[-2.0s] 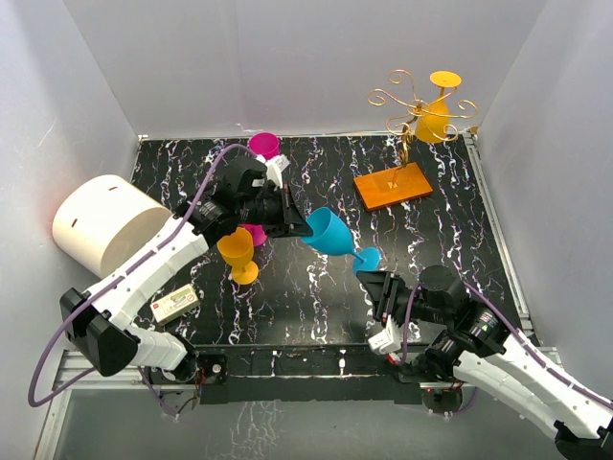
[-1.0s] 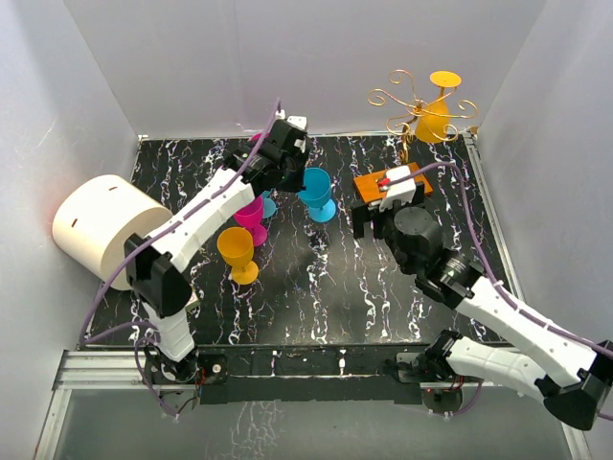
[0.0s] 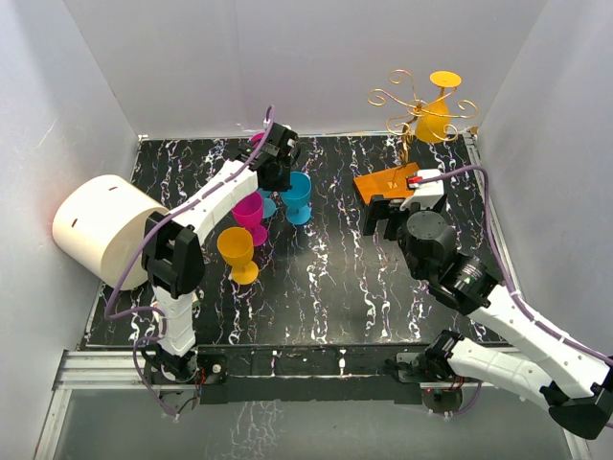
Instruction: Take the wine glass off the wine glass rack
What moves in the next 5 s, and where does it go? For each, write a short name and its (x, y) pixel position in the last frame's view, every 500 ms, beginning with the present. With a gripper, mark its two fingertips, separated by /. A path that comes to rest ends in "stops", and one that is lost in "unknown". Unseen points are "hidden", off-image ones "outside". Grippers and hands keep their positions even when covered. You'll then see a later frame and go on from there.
robot's left gripper: (277, 189)/(280, 189) (275, 176)/(289, 177) (231, 181)/(261, 180) (198, 221)/(233, 218) (196, 230)/(229, 226) (201, 232)/(234, 228) (216, 224)/(249, 219) (220, 216)/(254, 211) stops
robot's right gripper: (367, 204)/(409, 202) (370, 203)/(412, 200) (370, 196)/(413, 193) (347, 145)/(393, 139) (411, 58)/(452, 69) (469, 66)/(488, 85) (465, 71)/(478, 84) (455, 75)/(466, 87) (450, 74)/(456, 82) (451, 76)/(453, 80) (454, 70)/(455, 73)

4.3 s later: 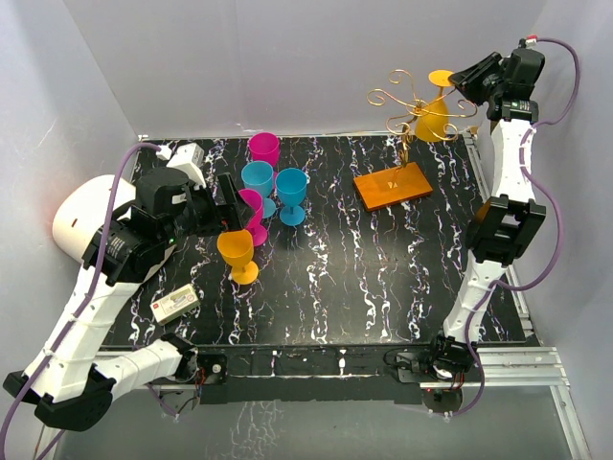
yellow plastic wine glass: (435, 109) (437, 106) (439, 102) (442, 97) (440, 100) (432, 101) (422, 85) (420, 49) (399, 23) (366, 102) (342, 195)
robot's right gripper: (451, 77)/(454, 81) (453, 73)/(455, 76) (456, 71)/(456, 73) (462, 67)/(462, 68) (463, 69)/(463, 71) (448, 71)/(448, 73) (437, 53)/(437, 55) (430, 28)/(431, 30) (419, 11)/(420, 10) (358, 142)/(359, 140) (348, 253)/(348, 252)

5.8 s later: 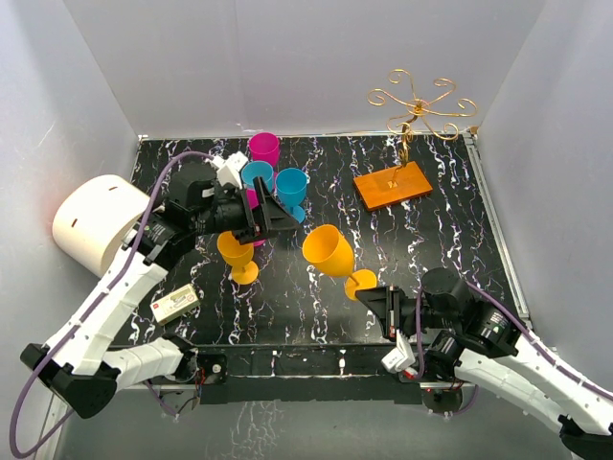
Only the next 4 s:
yellow plastic wine glass: (336, 258) (338, 258) (332, 249) (308, 239) (295, 237) (292, 238) (286, 231) (280, 229) (279, 229)
robot's left gripper: (279, 232)/(298, 224) (297, 251)/(311, 247) (309, 251)/(310, 251) (278, 228)/(279, 228) (265, 236)/(266, 236) (272, 231)/(273, 231) (263, 223)/(268, 223) (259, 218)/(278, 220) (243, 164)/(284, 165)
robot's right gripper: (356, 297)/(355, 296) (358, 293)/(357, 293) (360, 294)/(356, 292) (354, 294)/(350, 277) (344, 241)/(378, 214) (366, 193)/(406, 186) (359, 199)/(396, 192) (366, 196)/(404, 192) (400, 153)/(446, 155)

